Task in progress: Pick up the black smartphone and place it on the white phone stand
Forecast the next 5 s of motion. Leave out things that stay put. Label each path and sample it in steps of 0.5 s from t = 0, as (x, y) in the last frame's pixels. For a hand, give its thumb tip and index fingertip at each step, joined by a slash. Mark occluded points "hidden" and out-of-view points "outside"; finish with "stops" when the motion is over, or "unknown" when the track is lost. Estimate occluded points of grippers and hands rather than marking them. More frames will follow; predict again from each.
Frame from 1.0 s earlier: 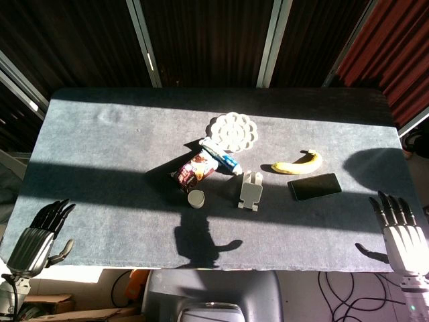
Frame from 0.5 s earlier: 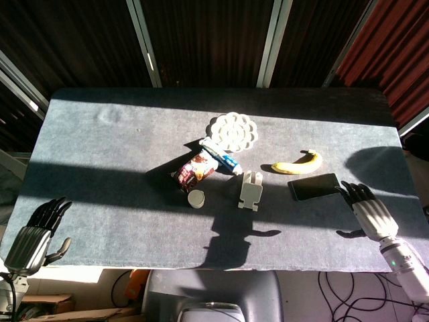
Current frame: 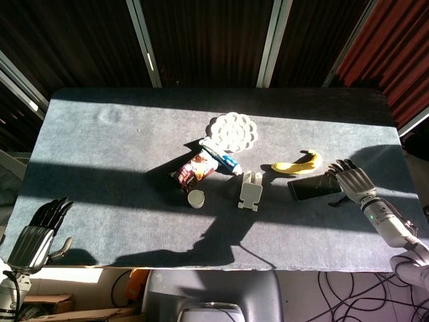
black smartphone: (315, 187) (315, 187) (315, 187) (314, 188) (313, 191) (312, 192) (314, 193) (313, 190) (303, 184) (284, 178) (263, 174)
right robot hand: (329, 205)/(325, 173) (325, 202)/(322, 173) (322, 201)/(320, 172) (320, 201)/(318, 174) (320, 201)/(318, 178) (320, 202)/(318, 179) (321, 204)/(318, 180) (322, 200)/(316, 174) (315, 191)/(304, 170) (296, 184)/(277, 169) (281, 181)/(251, 166)

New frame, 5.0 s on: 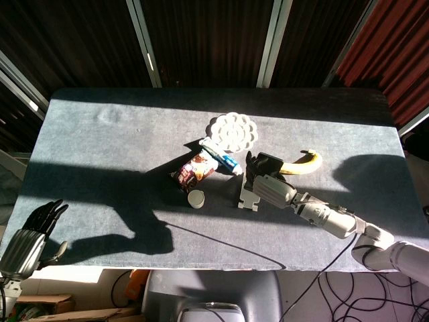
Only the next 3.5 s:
black smartphone: (263, 174) (255, 182) (254, 187) (253, 187) (256, 187) stops
right robot hand: (281, 181)/(251, 166) (272, 184)/(241, 172) (269, 188)/(242, 177) (268, 189)/(241, 178) (271, 188)/(243, 178) (274, 188)/(245, 178) (274, 188)/(242, 176) (275, 189)/(236, 177)

